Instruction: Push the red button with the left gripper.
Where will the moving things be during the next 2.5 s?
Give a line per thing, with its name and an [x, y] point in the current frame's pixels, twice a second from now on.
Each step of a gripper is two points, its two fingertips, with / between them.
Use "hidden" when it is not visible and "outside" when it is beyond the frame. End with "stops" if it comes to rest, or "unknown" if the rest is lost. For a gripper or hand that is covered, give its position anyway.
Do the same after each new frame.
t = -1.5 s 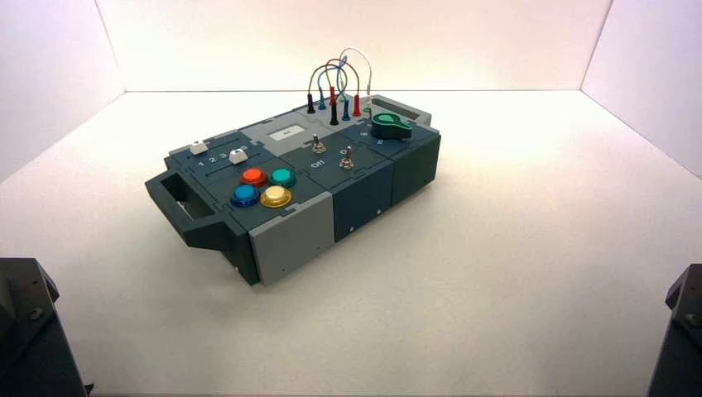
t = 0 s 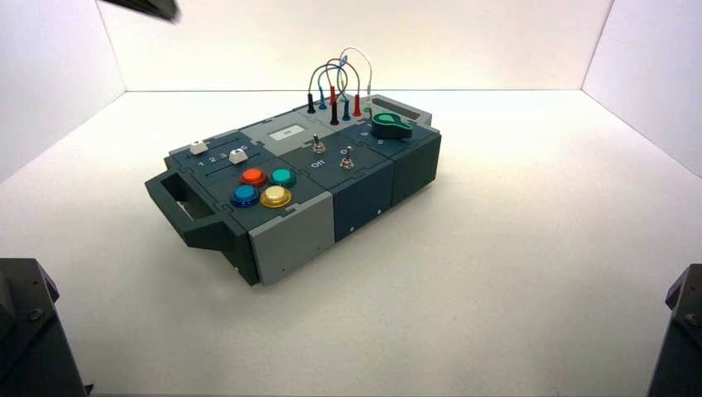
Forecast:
left gripper: [172, 21]/[178, 18] [210, 81]/[216, 78] [243, 134]/[250, 131] [251, 157]/[257, 155] [250, 170]/[257, 168] [250, 172]/[257, 171]

